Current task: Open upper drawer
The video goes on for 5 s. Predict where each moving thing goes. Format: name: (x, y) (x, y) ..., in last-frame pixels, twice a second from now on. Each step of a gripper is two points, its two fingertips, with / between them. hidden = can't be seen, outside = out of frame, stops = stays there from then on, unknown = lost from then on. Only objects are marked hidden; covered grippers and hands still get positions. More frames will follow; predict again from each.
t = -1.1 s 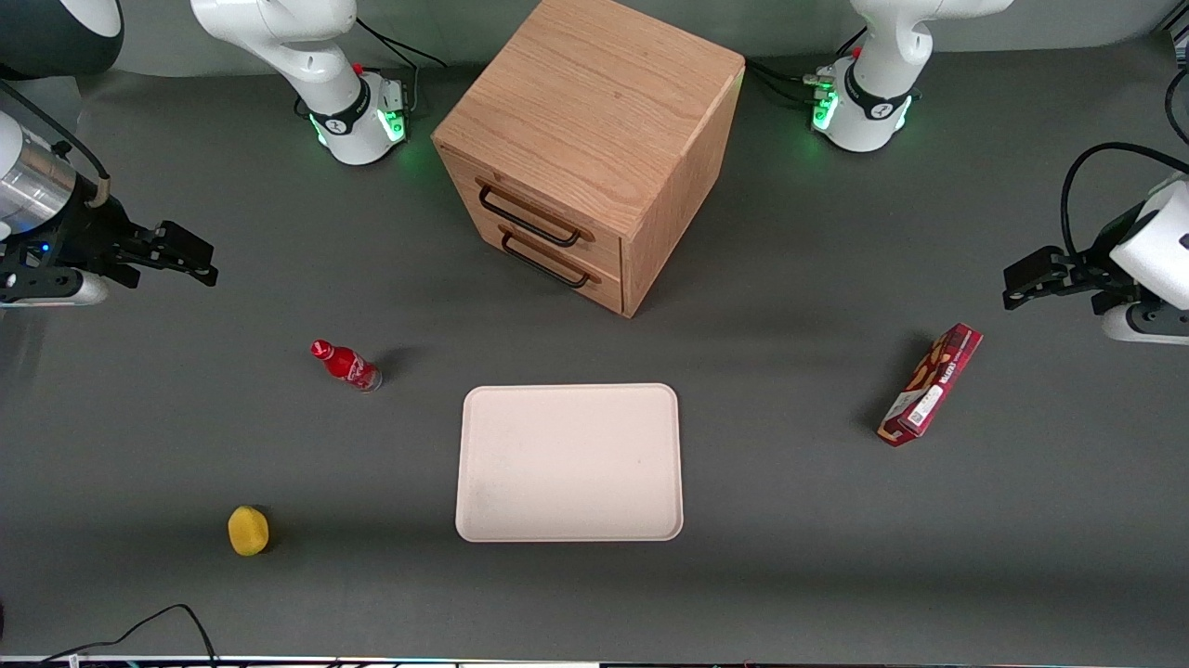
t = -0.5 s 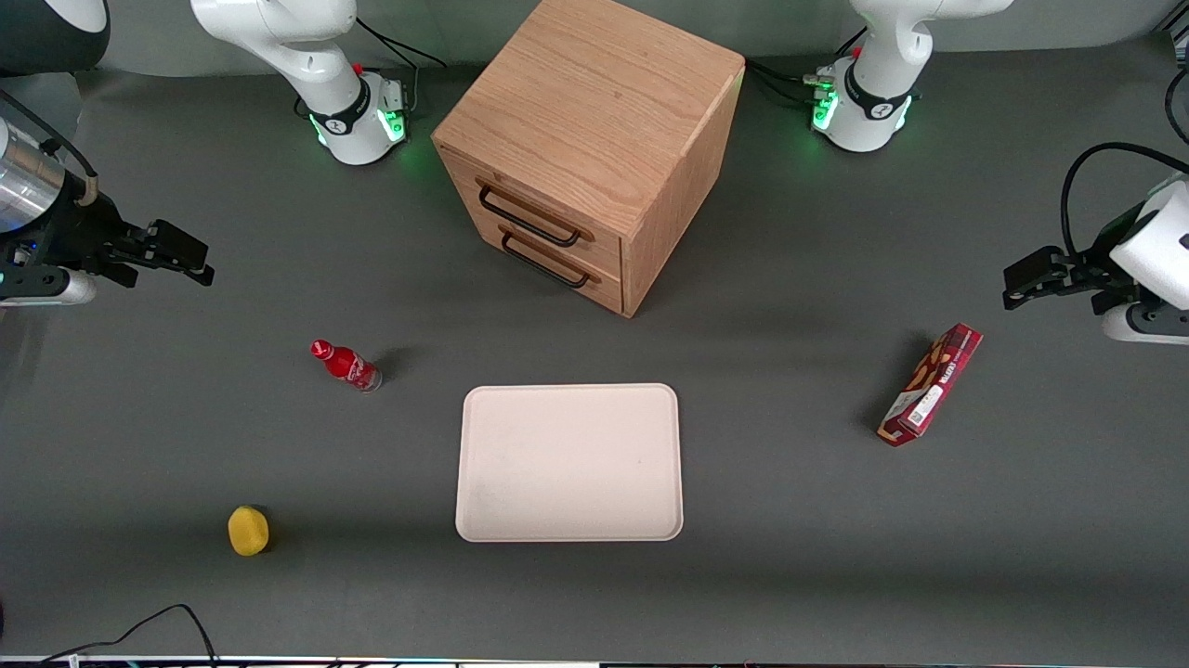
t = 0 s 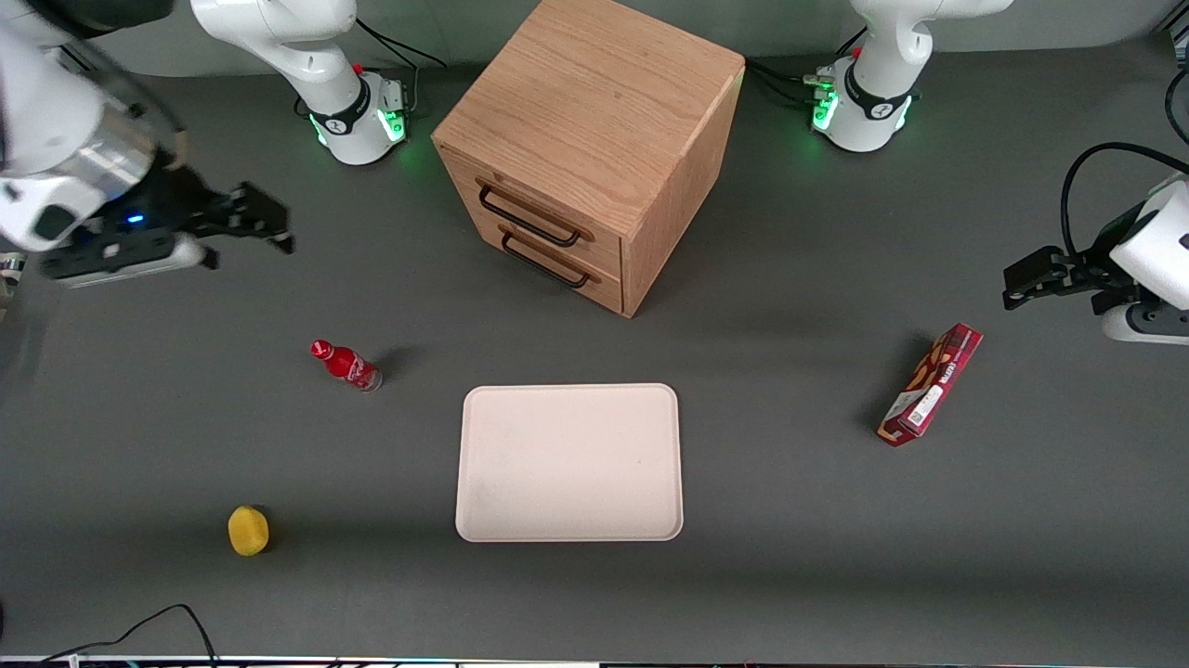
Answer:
wooden upper drawer with black handle: (583, 143) (583, 143) (583, 143) (583, 143) (583, 143) (583, 143) (583, 143) (577, 154) (556, 184) (536, 211) (515, 240)
gripper: (220, 262)/(290, 248) (383, 234)/(444, 196) (452, 256)/(492, 206) (483, 278)/(513, 227) (498, 268)/(528, 219) (504, 264)/(534, 217) (505, 265)/(534, 219) (497, 279)/(526, 232) (475, 318)/(506, 272) (454, 351)/(484, 304) (435, 385)/(465, 337)

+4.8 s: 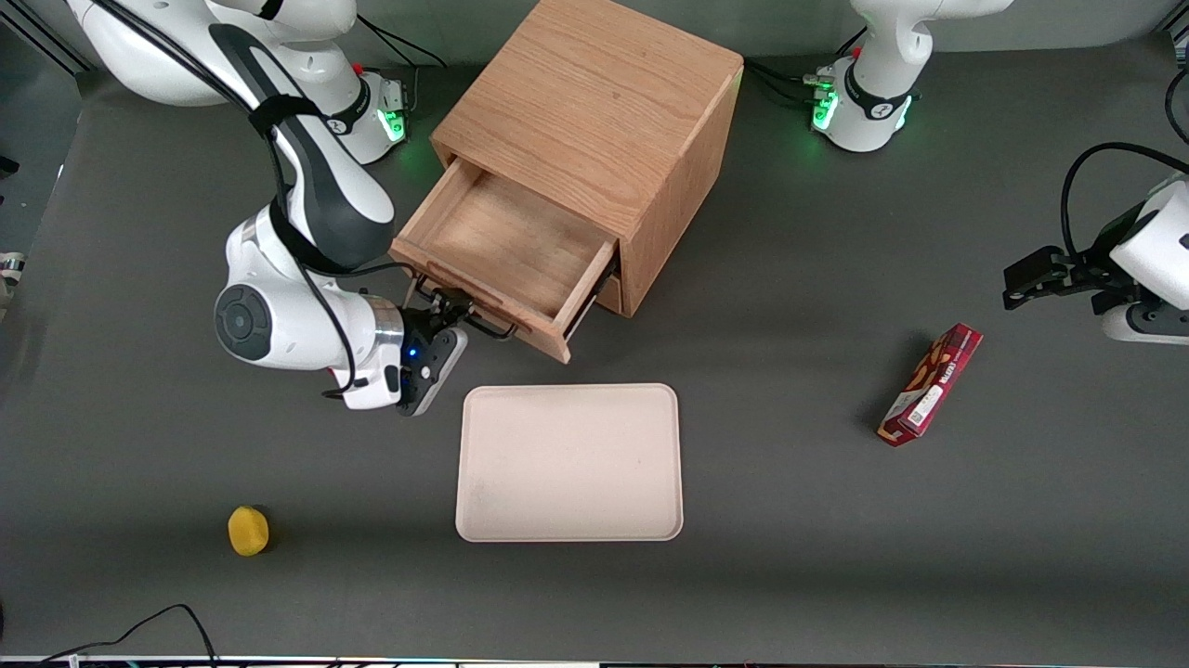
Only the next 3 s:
wooden upper drawer with black handle: (526, 225) (505, 255) (496, 267) stops
gripper: (446, 366)/(476, 318) (424, 404)/(453, 355) (415, 412)/(443, 363) (379, 398)/(409, 346) (286, 313)/(345, 276) (181, 275)/(251, 258) (175, 270)/(242, 262)

